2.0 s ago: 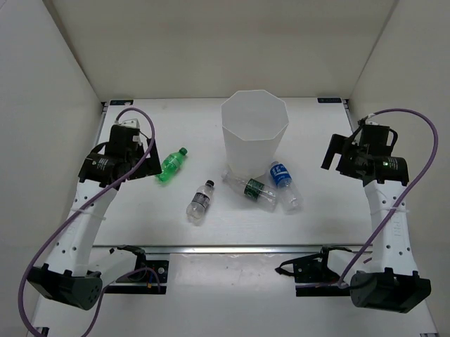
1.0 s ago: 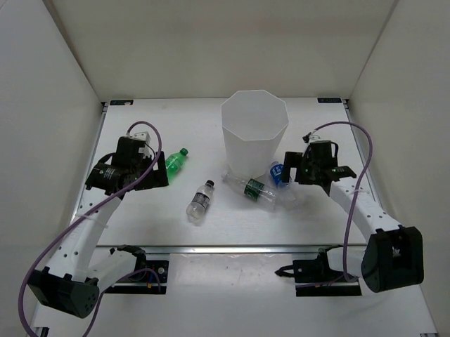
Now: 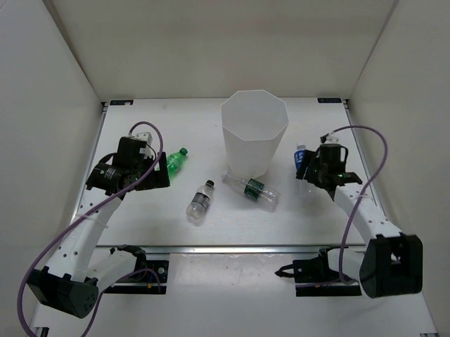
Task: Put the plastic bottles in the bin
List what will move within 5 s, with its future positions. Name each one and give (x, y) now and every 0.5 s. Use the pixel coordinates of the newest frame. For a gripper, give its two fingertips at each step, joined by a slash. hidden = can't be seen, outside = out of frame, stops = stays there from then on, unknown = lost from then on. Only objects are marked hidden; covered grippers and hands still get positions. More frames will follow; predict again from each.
blue-label clear bottle: (304, 171) (270, 83) (266, 123) (258, 140) (257, 137) (257, 138) (258, 139) (256, 149) (258, 145) stops
black-label clear bottle: (200, 201) (200, 201) (200, 201) (200, 201) (199, 185) (200, 132) (244, 119) (245, 150) stops
robot's left gripper: (143, 184)/(168, 181) (149, 186)/(174, 184) (158, 186)/(182, 187) (180, 190)/(202, 193) (191, 204)/(206, 207) (193, 143)/(209, 144) (244, 92)/(266, 95) (225, 93)/(250, 97) (147, 149)/(170, 146) (152, 163)/(174, 161) (163, 169)/(178, 168)
robot's right gripper: (299, 172)/(314, 176) (272, 87)/(290, 84) (244, 94)/(271, 88) (310, 118)/(341, 122) (320, 154)/(348, 162) (322, 167)/(350, 176) (318, 176)/(345, 185) (319, 176)/(346, 185) (314, 164)/(342, 170) (294, 131)/(324, 130) (305, 126)/(335, 127)

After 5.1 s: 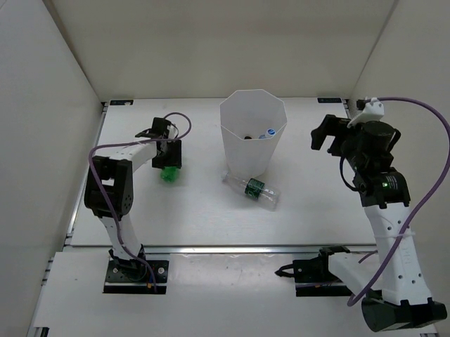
green plastic bottle: (171, 164) (198, 99) (234, 87) (247, 139) stops
green-label clear bottle: (252, 189) (252, 189) (252, 189) (252, 189) (252, 189) (251, 190) (243, 192) (223, 157) (221, 102) (239, 119) (248, 126)
robot's left gripper: (164, 168)/(179, 167) (189, 103)/(206, 104) (233, 88)/(251, 91) (227, 93)/(253, 98) (129, 177)/(154, 170) (130, 197)/(155, 189) (130, 198)/(154, 190) (130, 196)/(155, 188) (129, 188)/(154, 181) (130, 182)/(155, 175) (133, 182)/(157, 175)
robot's right gripper: (314, 131)/(344, 135) (325, 177)/(352, 186) (325, 189)/(353, 199) (304, 187)/(331, 191) (262, 193)/(284, 184) (252, 196)/(269, 182) (255, 209)/(266, 201) (226, 195)/(234, 181) (242, 106)/(257, 95) (245, 112)/(270, 98) (345, 138)/(375, 148)

